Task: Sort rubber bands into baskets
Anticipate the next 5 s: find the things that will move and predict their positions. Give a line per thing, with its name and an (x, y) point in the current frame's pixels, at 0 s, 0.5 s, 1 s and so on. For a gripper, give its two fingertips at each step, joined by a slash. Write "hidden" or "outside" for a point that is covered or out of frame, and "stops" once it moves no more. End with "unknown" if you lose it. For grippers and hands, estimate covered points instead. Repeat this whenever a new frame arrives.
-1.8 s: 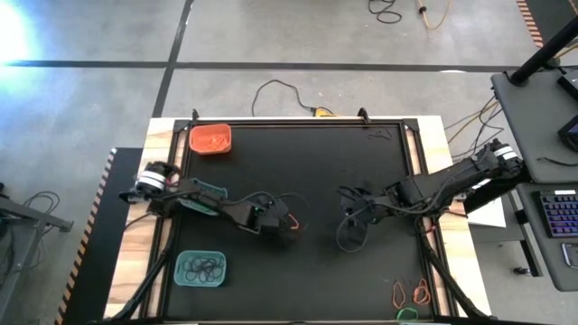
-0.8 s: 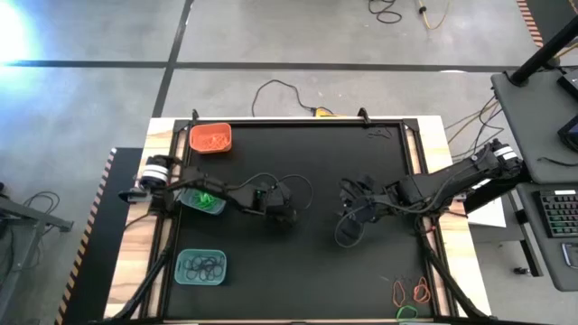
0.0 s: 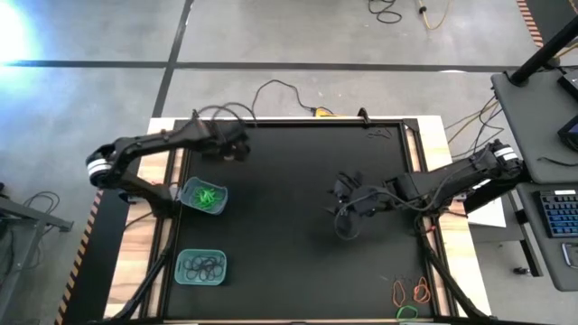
orange rubber band: (398, 294) (398, 294) (398, 294) (398, 294) (398, 294) (398, 294) hidden hidden hidden hidden (282, 240)
left gripper: (241, 150)/(241, 153) (216, 133)/(218, 135) (216, 131)/(224, 137) (217, 129)/(230, 139) (253, 173)/(251, 185) (266, 215)/(255, 226) (268, 222)/(256, 237) (264, 230)/(252, 247) (253, 238)/(240, 254) (241, 245)/(227, 261) (234, 249)/(219, 265)
right gripper: (328, 190)/(326, 209) (322, 177)/(316, 192) (322, 176)/(314, 189) (321, 174)/(312, 186) (322, 196)/(319, 211) (340, 247)/(344, 265) (374, 271)/(379, 280) (380, 279)/(384, 283) (343, 262)/(346, 266) (306, 246)/(307, 249) (284, 238)/(286, 243)

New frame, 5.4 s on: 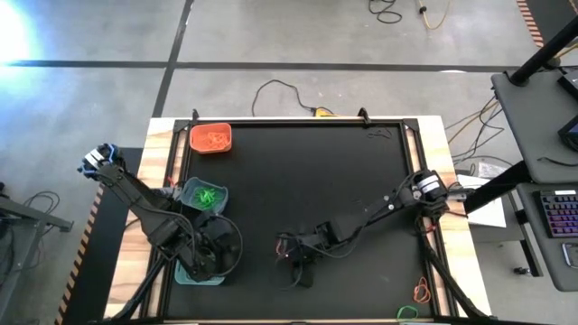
left gripper: (234, 247)/(219, 264) (249, 246)/(236, 264) (272, 241)/(263, 257) (283, 236)/(276, 251) (283, 241)/(280, 246) (281, 243)/(277, 249) (283, 239)/(277, 250) (285, 238)/(280, 248) (286, 239)/(283, 245) (285, 240)/(283, 242) (280, 240)/(278, 242)
right gripper: (284, 243)/(288, 253) (297, 245)/(303, 260) (305, 256)/(313, 272) stops

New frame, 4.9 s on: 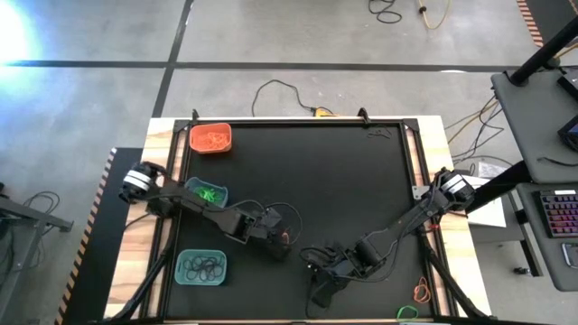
black rubber band: (286, 237) hidden hidden hidden hidden hidden hidden hidden hidden hidden (202, 268)
left gripper: (284, 238)/(283, 241) (253, 249)/(251, 251) (221, 260)/(219, 262) (205, 263)/(204, 265) (202, 263)/(198, 267) (206, 263)/(198, 270) (218, 261)/(208, 271) (236, 259)/(226, 270) (254, 256)/(244, 270) (267, 256)/(257, 270) (279, 252)/(269, 266)
right gripper: (304, 255)/(312, 272) (303, 253)/(310, 270) (301, 251)/(308, 268) (297, 248)/(297, 265) (294, 246)/(291, 265) stops

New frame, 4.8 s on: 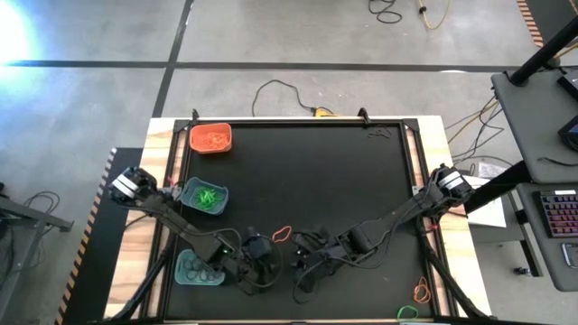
orange rubber band: (282, 234) (282, 234) (283, 233) (283, 233) (279, 232) (272, 230) stops
left gripper: (275, 255)/(266, 270) (284, 246)/(275, 261) (284, 241)/(278, 252) (284, 237)/(281, 244) (277, 227)/(273, 232) (265, 212)/(259, 219) (261, 211)/(254, 225) (261, 216)/(254, 232) (270, 225)/(262, 239) stops
right gripper: (294, 247)/(292, 265) (294, 247)/(292, 265) (294, 245)/(292, 263) (293, 242)/(292, 260) (292, 240)/(291, 258) (292, 239)/(288, 257) (292, 237)/(287, 254) (303, 230)/(301, 246) (329, 213)/(326, 228) (337, 203)/(333, 218) (340, 179)/(335, 194)

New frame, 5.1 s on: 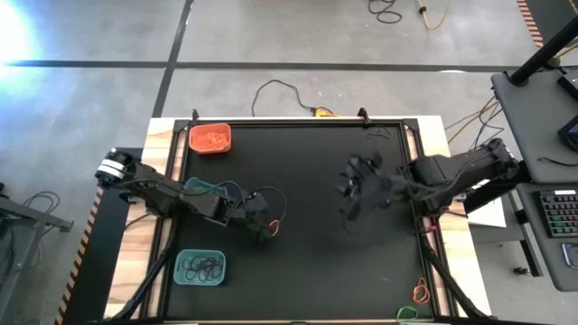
orange rubber band: (271, 229) (271, 229) (272, 229) (272, 227) (271, 222) (268, 186) hidden (211, 135) stops
left gripper: (270, 225)/(263, 239) (269, 229)/(263, 243) (273, 232)/(269, 241) (273, 231)/(271, 234) (270, 224)/(269, 227) (267, 186)/(266, 189) (229, 132)/(231, 135) (212, 133)/(214, 135) (209, 133)/(215, 137) (206, 131)/(220, 139) (213, 129)/(228, 139)
right gripper: (340, 173)/(336, 188) (337, 166)/(332, 180) (337, 173)/(332, 187) (342, 176)/(336, 190) (349, 178)/(344, 192) (357, 184)/(351, 199) (359, 184)/(356, 200) (354, 171)/(349, 186) (354, 162)/(348, 176) (354, 163)/(348, 177) (357, 168)/(352, 182)

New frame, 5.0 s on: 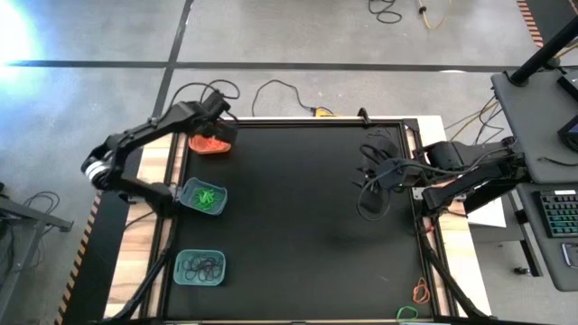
tangled orange rubber bands: (422, 292) (422, 292) (422, 292) (422, 292) (422, 292) (421, 291) (419, 288) hidden hidden (294, 226) (296, 227)
left gripper: (213, 129)/(228, 139) (232, 155)/(236, 167) (248, 186)/(243, 199) (254, 231)/(242, 245) (258, 259)/(244, 274) (262, 261)/(247, 277) (262, 259)/(247, 274) (253, 243)/(238, 258) (255, 239)/(236, 252) (258, 233)/(245, 247) (271, 228)/(262, 242)
right gripper: (357, 168)/(352, 182) (361, 195)/(363, 210) (362, 224)/(368, 240) (355, 259)/(362, 274) (386, 283)/(396, 294) (411, 283)/(419, 292) (412, 284)/(416, 288) (347, 256)/(349, 259) (304, 226)/(305, 229) (296, 218)/(299, 227) (309, 214)/(312, 231)

